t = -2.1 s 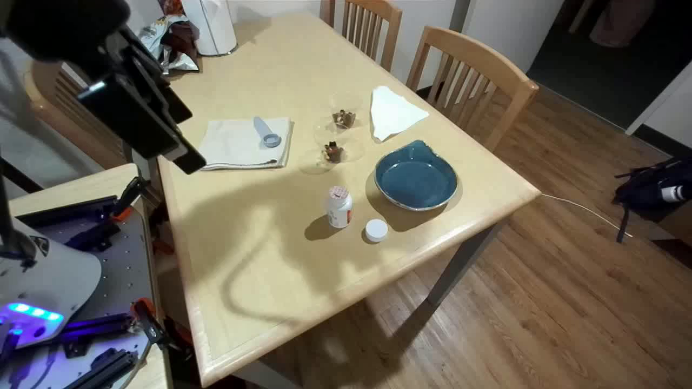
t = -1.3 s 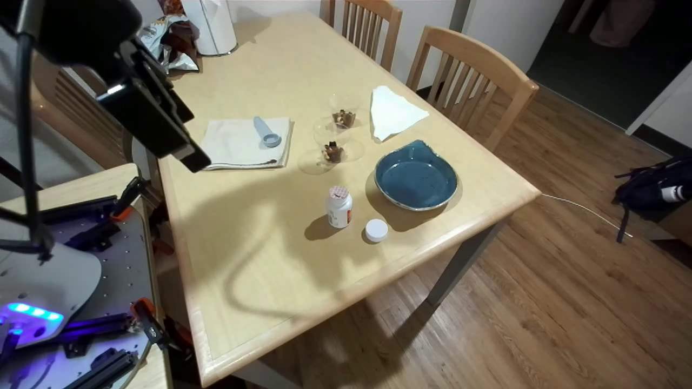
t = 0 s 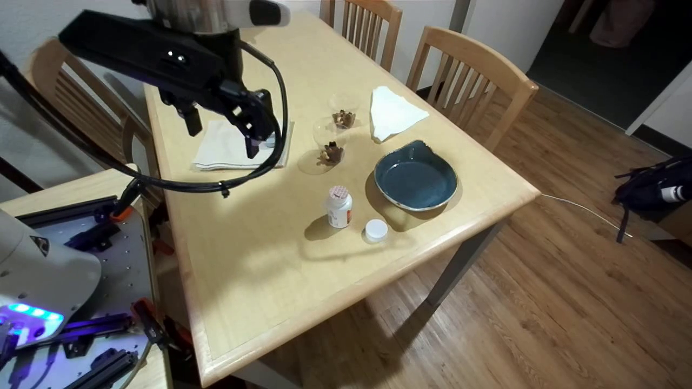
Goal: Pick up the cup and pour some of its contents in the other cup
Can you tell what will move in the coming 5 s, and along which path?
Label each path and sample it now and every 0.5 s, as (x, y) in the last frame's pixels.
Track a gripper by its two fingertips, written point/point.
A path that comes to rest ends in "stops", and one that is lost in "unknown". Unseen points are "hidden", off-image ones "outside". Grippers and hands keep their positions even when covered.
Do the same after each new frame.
gripper: (251, 155)/(199, 135) (274, 150)/(225, 132) (296, 147)/(253, 136) (303, 151)/(262, 143) (297, 122)/(257, 122) (289, 125)/(248, 124) (292, 123)/(250, 122) (301, 117)/(261, 119) (306, 127)/(268, 130) (321, 121)/(284, 128) (328, 134)/(292, 140)

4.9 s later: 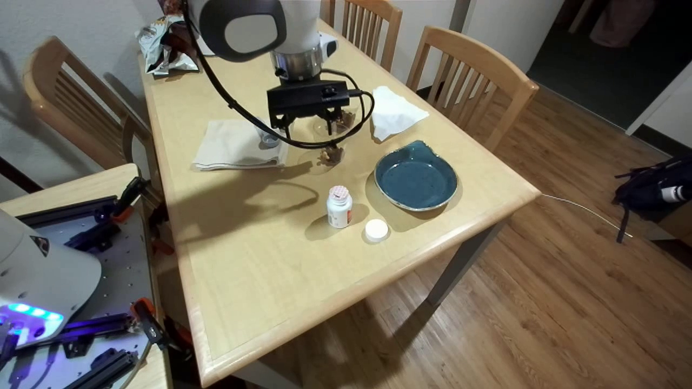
clear plastic cup of trail mix: (330, 144) (330, 144) (332, 144) (332, 146) (316, 159) (301, 170) (303, 167) (281, 173) (270, 183) (261, 193) (259, 197)
gripper: (328, 133)/(291, 138) (332, 136)/(299, 141) (325, 142)/(309, 145) (319, 143)/(318, 143) (304, 157)/(302, 157) (280, 171)/(278, 171) (289, 162)/(287, 162) (267, 166)/(265, 166) (258, 174)/(256, 174) (247, 193)/(245, 192) (245, 194)/(238, 192)

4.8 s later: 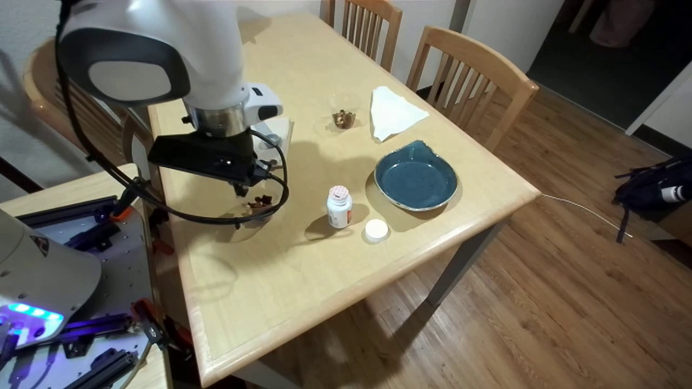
gripper: (243, 194)/(241, 193) (255, 188)/(235, 185) (268, 144)/(227, 143) (284, 94)/(245, 101) (298, 94)/(263, 102) (305, 79)/(272, 88) (310, 72)/(278, 78) (322, 72)/(291, 80) (331, 73)/(303, 81) (333, 76)/(304, 88) (322, 64)/(292, 80)

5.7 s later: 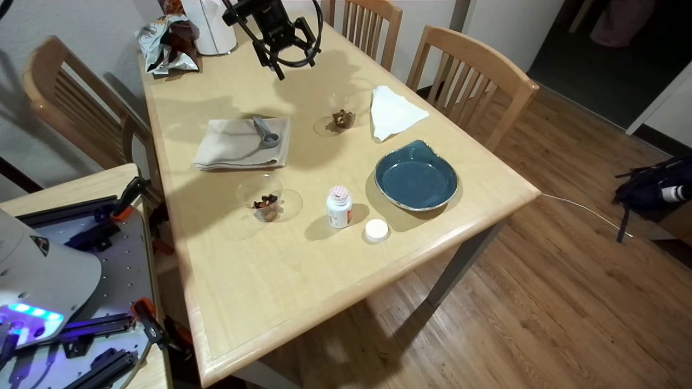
gripper: (312, 66)/(285, 79) (315, 60)/(290, 74) (308, 60)/(290, 69) (309, 65)/(298, 70) (312, 67)/(305, 64) (314, 69)/(306, 65) (324, 77)/(316, 69) (333, 85)/(323, 75) (341, 94)/(330, 83) (339, 103)/(328, 91) (335, 107)/(330, 100)

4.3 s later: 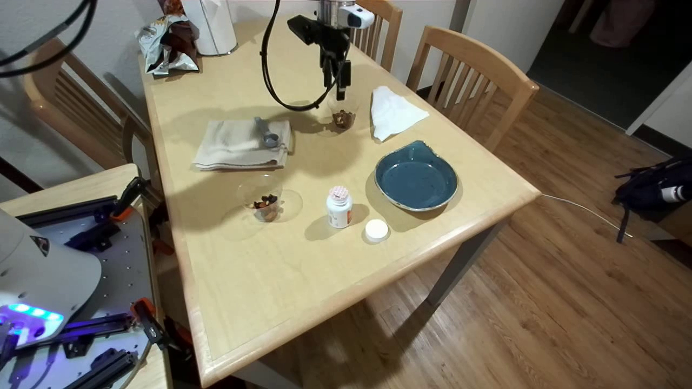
clear plastic cup of trail mix: (344, 111) (343, 111) (336, 109) (322, 100) (305, 90) (287, 85) (282, 98) (278, 110) (270, 100) (263, 81) (255, 80)
gripper: (340, 99)/(329, 87) (336, 107)/(329, 98) (332, 108)/(330, 105) (324, 102)/(323, 101) (301, 83)/(301, 82) (287, 76)/(287, 74) (283, 100)/(283, 99) (279, 105)/(279, 104) (270, 94)/(270, 93) (266, 74)/(267, 72) (261, 80)/(261, 78)

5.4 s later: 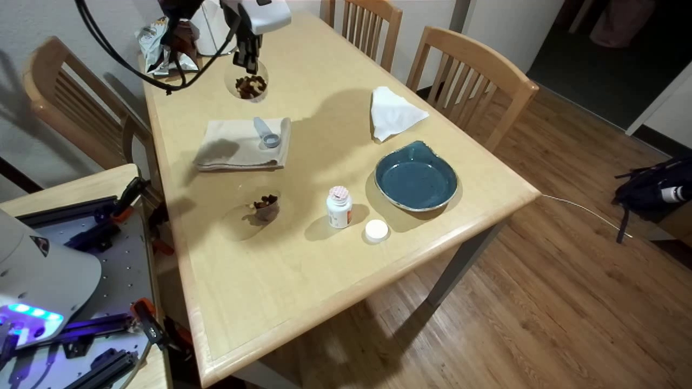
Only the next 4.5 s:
clear plastic cup of trail mix: (248, 80) (252, 85) (270, 89) (289, 94) (291, 104) (292, 114) (291, 131) (286, 153) (281, 163) (281, 156)
gripper: (252, 72)/(253, 71) (254, 70)/(255, 68) (254, 76)/(255, 74) (291, 81)/(292, 79) (293, 103)/(294, 100) (295, 100)/(296, 97) (302, 116)/(302, 114) (294, 136)/(294, 134) (288, 147)/(289, 144) (290, 135)/(291, 133)

